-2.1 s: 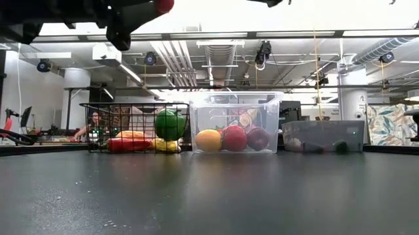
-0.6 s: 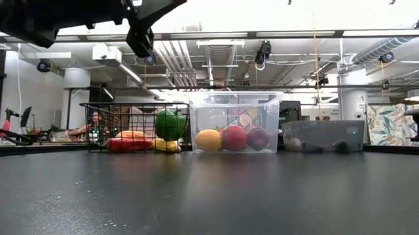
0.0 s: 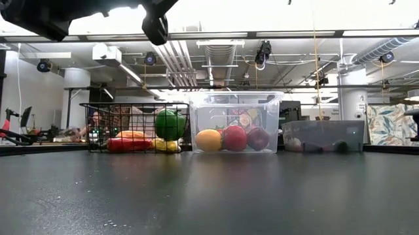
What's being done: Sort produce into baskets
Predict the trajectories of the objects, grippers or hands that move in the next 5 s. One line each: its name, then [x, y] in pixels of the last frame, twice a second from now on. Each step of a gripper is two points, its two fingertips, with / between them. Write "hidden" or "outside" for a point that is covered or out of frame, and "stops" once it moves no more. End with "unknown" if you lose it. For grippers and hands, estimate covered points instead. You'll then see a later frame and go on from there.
left gripper: [188, 0]/[184, 0] [195, 0]/[191, 0] [197, 0]/[193, 0] [201, 0]/[198, 0] [193, 38]/[190, 4] [154, 77]/[160, 57] [142, 84]/[151, 73] [141, 84]/[151, 75] [141, 84]/[151, 75] [118, 65]/[120, 43] [35, 42]/[38, 31]
right gripper: outside outside outside outside outside outside [238, 106]/[246, 106] [238, 110]/[248, 110] [236, 111]/[247, 111] [232, 88]/[240, 90] [228, 53]/[235, 59]

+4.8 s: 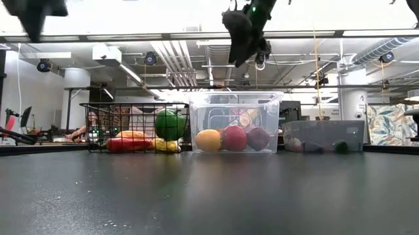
right gripper: [229, 63]/[236, 67] [226, 39]/[232, 46] [227, 29]/[232, 38] [227, 22]/[232, 31] [227, 24]/[232, 33] [228, 28]/[233, 37] [230, 32]/[235, 41] [230, 36]/[236, 44] [230, 36]/[236, 44] [231, 37]/[236, 45] [231, 40]/[236, 48]

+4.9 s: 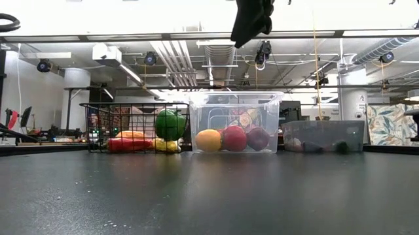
red bell pepper: hidden hidden [94, 42] [129, 57] [130, 81] [131, 105] [132, 120] stops
left gripper: outside outside [93, 47]/[102, 37] [132, 63]/[133, 52] [133, 85]/[134, 77] [135, 107]/[135, 101] [135, 111]/[134, 105] [139, 72]/[138, 59] [142, 37]/[146, 17] [137, 48]/[141, 33] [130, 51]/[127, 32]
right gripper: [231, 40]/[236, 48] [232, 40]/[236, 48] [238, 28]/[241, 37] [244, 23]/[247, 33] [244, 24]/[247, 33] [243, 24]/[247, 34] [243, 24]/[247, 34] [240, 20]/[242, 30] [250, 15]/[248, 26] [280, 19]/[275, 30] [300, 24]/[294, 34]

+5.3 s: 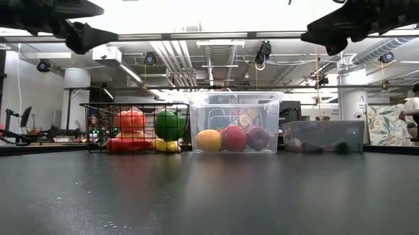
left gripper: [118, 37]/[104, 11] [114, 54]/[102, 35] [111, 68]/[104, 53] [111, 78]/[110, 62] [111, 82]/[112, 68] stops
right gripper: [307, 27]/[301, 37] [330, 21]/[321, 32] [342, 21]/[332, 32] [336, 30]/[328, 40] [334, 33]/[327, 42] stops

